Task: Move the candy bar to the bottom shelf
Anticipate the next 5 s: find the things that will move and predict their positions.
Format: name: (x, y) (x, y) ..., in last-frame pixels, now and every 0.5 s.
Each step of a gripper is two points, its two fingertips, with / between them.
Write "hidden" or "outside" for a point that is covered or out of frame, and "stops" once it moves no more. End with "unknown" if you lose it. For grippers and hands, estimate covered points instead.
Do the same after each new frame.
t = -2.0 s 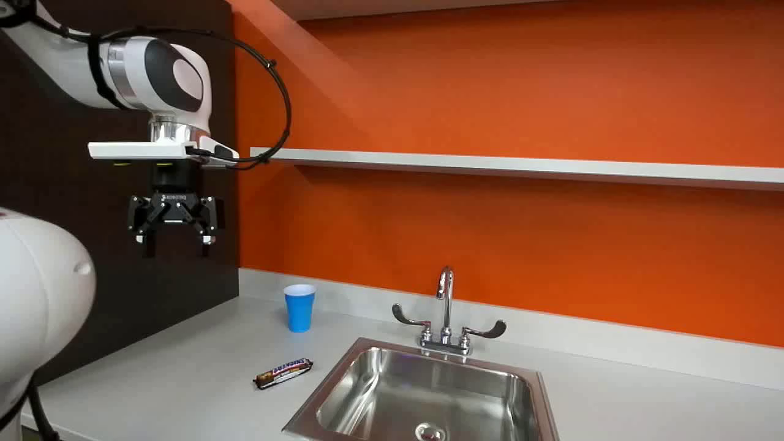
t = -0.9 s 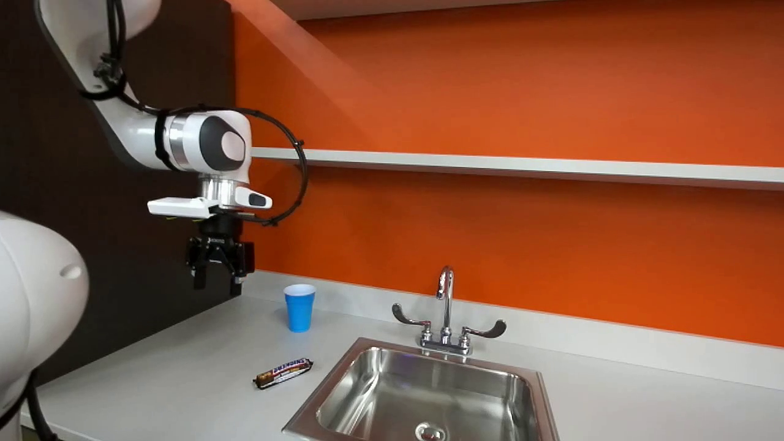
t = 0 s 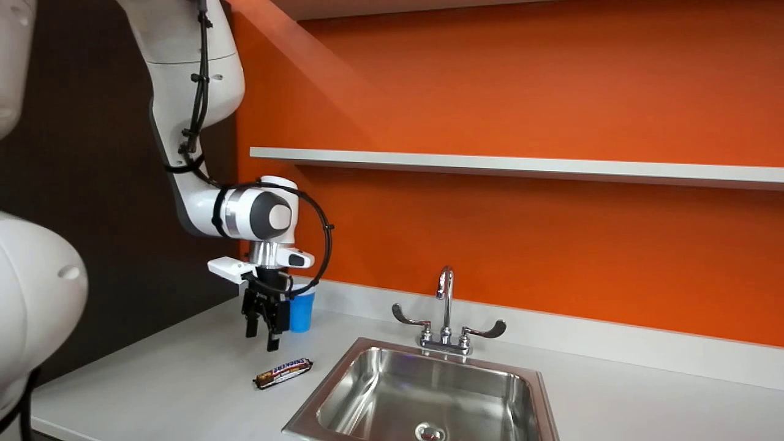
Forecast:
Snickers candy bar: (283, 374) (283, 374) (283, 374) (283, 374) (284, 373) (285, 371) (281, 362) (275, 351) (252, 321) (230, 258) (228, 181)
gripper: (274, 350)/(251, 338) (278, 374)/(258, 359) (278, 384)/(261, 367) (277, 387)/(266, 373) (277, 385)/(272, 379) (279, 381)/(274, 376) (280, 378)/(275, 373) (276, 363)/(269, 360) (249, 331)/(241, 330) (227, 266)/(218, 267) (225, 187)/(216, 189)

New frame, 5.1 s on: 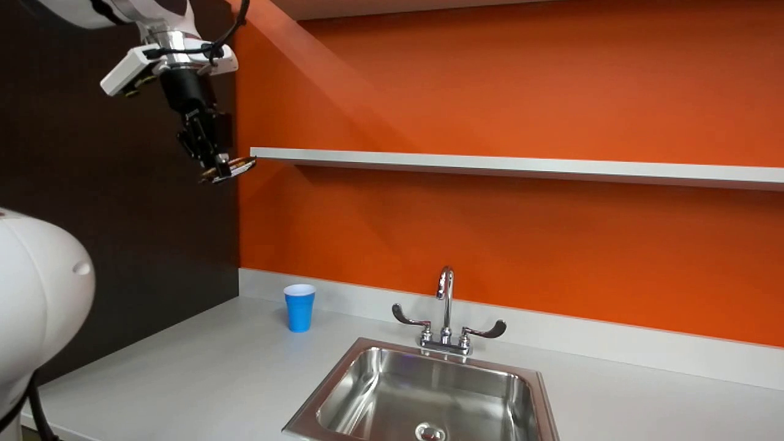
Snickers candy bar: (228, 170) (255, 131) (278, 127) (294, 133) (300, 140) (306, 147) stops
gripper: (228, 177)/(219, 180) (258, 133)/(248, 136) (284, 130)/(274, 133) (299, 136)/(290, 138) (305, 141)/(297, 143) (310, 146)/(301, 148) (315, 137)/(291, 142) (306, 123)/(278, 129) (277, 113)/(245, 119) (254, 143)/(218, 149) (251, 207)/(213, 213)

